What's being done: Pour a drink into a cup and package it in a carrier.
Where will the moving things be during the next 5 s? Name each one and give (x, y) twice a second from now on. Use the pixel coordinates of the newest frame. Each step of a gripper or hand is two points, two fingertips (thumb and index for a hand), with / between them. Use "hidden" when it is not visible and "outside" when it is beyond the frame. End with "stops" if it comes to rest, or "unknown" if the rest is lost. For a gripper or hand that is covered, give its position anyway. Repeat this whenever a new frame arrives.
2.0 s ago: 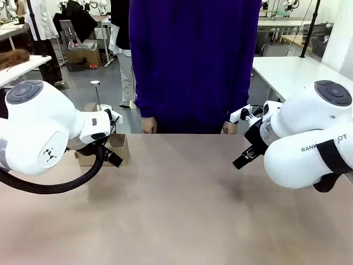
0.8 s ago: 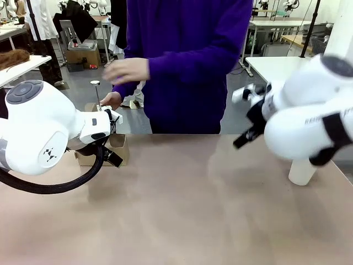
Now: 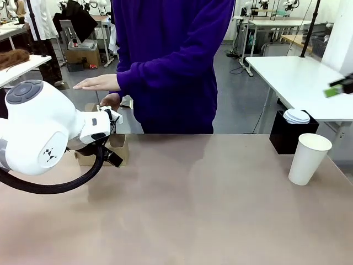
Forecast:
white paper cup: (308, 159) (308, 159) (308, 159) (308, 159) (308, 159) (308, 159) (308, 159) (307, 158) (306, 158) (306, 158) (290, 139)
glass French press: (104, 119) (104, 120) (104, 121) (104, 122) (104, 123) (104, 123) (106, 115) (106, 103) (107, 91) (125, 84) (150, 84)
hand on the left: (100, 105)/(105, 112) (100, 105)/(105, 112) (100, 105)/(105, 113) (101, 106)/(105, 113) (101, 107)/(105, 113) (102, 106)/(106, 113) (103, 98)/(106, 106) (104, 84)/(106, 93) (106, 70)/(106, 80) (122, 61)/(120, 72) (146, 61)/(142, 73)
hand on the right: (82, 88)/(73, 88) (83, 92)/(73, 92) (85, 98)/(75, 98) (88, 105)/(77, 105) (90, 108)/(78, 110) (91, 108)/(80, 109) (95, 99)/(84, 97) (100, 83)/(88, 80) (105, 67)/(92, 63) (127, 59)/(114, 54) (157, 58)/(142, 54)
robot's right gripper: (327, 88)/(321, 94) outside outside outside (338, 144)/(344, 156) (330, 148)/(335, 161) (322, 147)/(325, 160) (309, 151)/(313, 164) (296, 153)/(299, 163) (295, 153)/(298, 164) (285, 136)/(286, 144)

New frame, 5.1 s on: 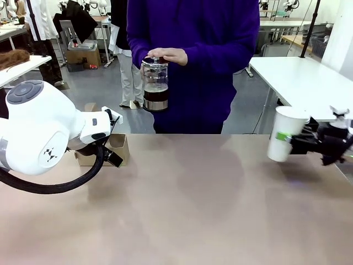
white paper cup: (286, 134) (240, 122) (217, 124) stops
glass French press: (156, 84) (164, 87) (173, 92) (183, 95) (192, 97) (194, 94) (194, 94) (195, 94) (195, 93) (195, 97) (194, 101)
hand on the left: (151, 61)/(146, 73) (161, 64)/(155, 77) (169, 69)/(164, 81) (180, 74)/(174, 83) (194, 78)/(188, 83) (204, 77)/(196, 81) (205, 77)/(198, 80) (207, 78)/(201, 80) (209, 78)/(203, 80) (202, 79)/(197, 84) (194, 80)/(188, 89)
hand on the right: (163, 58)/(148, 54) (172, 59)/(161, 57) (171, 57)/(173, 63) (183, 59)/(189, 68) (196, 64)/(208, 75) (204, 69)/(217, 83) (205, 70)/(218, 85) (206, 70)/(219, 87) (207, 71)/(220, 88) (202, 72)/(213, 85) (195, 74)/(205, 81)
robot's right gripper: (277, 129)/(277, 136) (228, 117)/(225, 123) (211, 120)/(206, 125) stops

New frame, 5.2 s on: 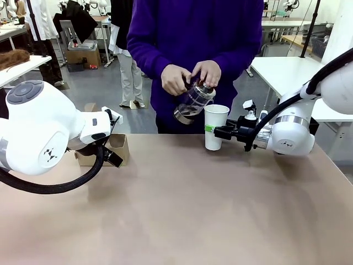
glass French press: (194, 103) (161, 105) (118, 116) (107, 121) stops
white plastic lid: hidden hidden hidden hidden hidden hidden hidden hidden (223, 94) (220, 102) (218, 109)
hand on the left: (190, 81)/(185, 91) (158, 81)/(151, 92) (118, 101)/(118, 108) (107, 104)/(111, 110) (131, 127)/(128, 130) (150, 130)/(146, 134) (165, 128)/(162, 132) (181, 124)/(179, 132) (196, 120)/(197, 138) (204, 116)/(206, 141) (206, 116)/(206, 141)
hand on the right: (192, 75)/(202, 79) (164, 78)/(153, 77) (119, 97)/(108, 95) (113, 100)/(105, 98) (195, 110)/(195, 114) (240, 111)/(245, 118) (272, 110)/(278, 119) (287, 107)/(295, 117) (239, 97)/(247, 107) (213, 99)/(218, 108) (207, 104)/(211, 113)

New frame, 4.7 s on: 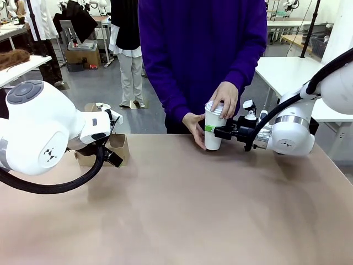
white paper cup: (215, 126) (215, 128) (215, 129) (215, 128) (215, 128) (215, 128) (216, 124) (224, 97) (239, 86) (245, 84) (245, 84)
glass French press: (106, 121) (106, 121) (106, 121) (106, 121) (106, 121) (106, 121) (106, 121) (133, 114) (187, 112) (231, 96) (259, 68)
white plastic lid: (217, 107) (218, 110) (219, 112) (218, 110) (218, 110) (218, 110) (219, 107) (227, 74) (243, 59) (250, 56) (250, 56)
hand on the left: (206, 115)/(206, 141) (207, 116)/(206, 141) (207, 118)/(206, 142) (181, 119)/(188, 128) (153, 128)/(152, 132) (117, 112)/(118, 118) (101, 102)/(105, 109) (130, 92)/(131, 98) (176, 95)/(179, 103) (220, 80)/(224, 88) (247, 56)/(251, 62)
hand on the right: (208, 103)/(212, 110) (205, 105)/(211, 114) (204, 108)/(214, 116) (228, 98)/(231, 109) outside outside (229, 125)/(233, 129) (230, 127)/(233, 131) outside outside outside
robot's right gripper: (211, 123)/(205, 128) (211, 123)/(206, 128) (211, 125)/(206, 129) (211, 124)/(206, 128) (211, 124)/(206, 128) (211, 124)/(206, 128) (211, 119)/(206, 124) (218, 91)/(212, 95) (233, 79)/(227, 83) (237, 80)/(232, 85) (236, 81)/(231, 86)

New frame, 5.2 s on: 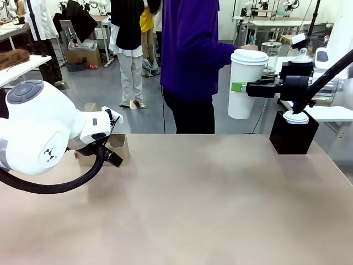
glass French press: (269, 57) (290, 59) (300, 59) (303, 59) stops
hand on the left: (257, 47)/(260, 52) (282, 44)/(284, 51) (292, 45)/(294, 52) (296, 46)/(298, 53) (297, 46)/(298, 53) (298, 50)/(301, 55) outside outside (211, 80)/(208, 84) (203, 79)/(200, 83) (190, 78)/(186, 81)
robot's left gripper: (120, 165)/(102, 153) (120, 165)/(101, 153) (101, 148)/(79, 140) (89, 115)/(64, 113) (103, 102)/(78, 103) (111, 106)/(86, 107) (112, 107)/(86, 107) (112, 111)/(86, 112) (102, 115)/(96, 115) (100, 115)/(94, 116) (95, 116)/(94, 116)

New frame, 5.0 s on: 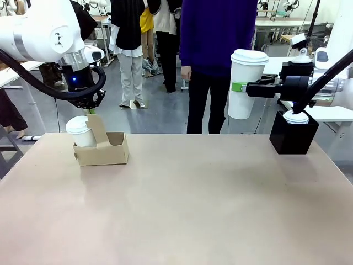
white paper cup: (245, 84) (245, 84) (245, 84) (245, 84) (245, 84) (245, 84) (245, 84) (245, 85) (239, 92) (221, 112) (204, 128)
white plastic lid: (250, 56) (250, 56) (250, 56) (250, 56) (250, 56) (250, 56) (250, 56) (249, 57) (243, 64) (223, 84) (206, 104)
cardboard cup carrier: (100, 142) (102, 137) (111, 134) (133, 154) (151, 181) (158, 197) stops
white lidded cup: (85, 138) (85, 132) (93, 128) (115, 146) (133, 172) (141, 187) stops
hand on the left: (190, 78)/(186, 81) (182, 81)/(179, 83) (181, 84)/(178, 87) (186, 88)/(182, 91) outside outside outside (174, 118)/(172, 123) (165, 119)/(162, 123) (148, 133)/(144, 138) (146, 134)/(141, 138)
hand on the right: outside outside outside outside outside (227, 102)/(227, 107) (231, 116)/(232, 121) (234, 127)/(236, 131) (232, 125)/(235, 129) outside outside
robot's left gripper: (95, 116)/(94, 116) (96, 112)/(96, 112) (104, 98)/(103, 99) (128, 111)/(128, 111) (150, 145)/(150, 145) (159, 160)/(158, 160) (161, 162)/(160, 162) (165, 161)/(155, 161) (163, 149)/(142, 149) (147, 117)/(120, 116) (108, 112)/(98, 110)
robot's right gripper: (237, 81)/(232, 86) (237, 81)/(232, 86) (237, 81)/(232, 86) (237, 81)/(232, 86) (237, 81)/(232, 86) (237, 81)/(232, 86) (237, 81)/(232, 86) (237, 81)/(232, 86) (230, 89)/(227, 93) (209, 109)/(214, 113) (190, 124)/(197, 135)

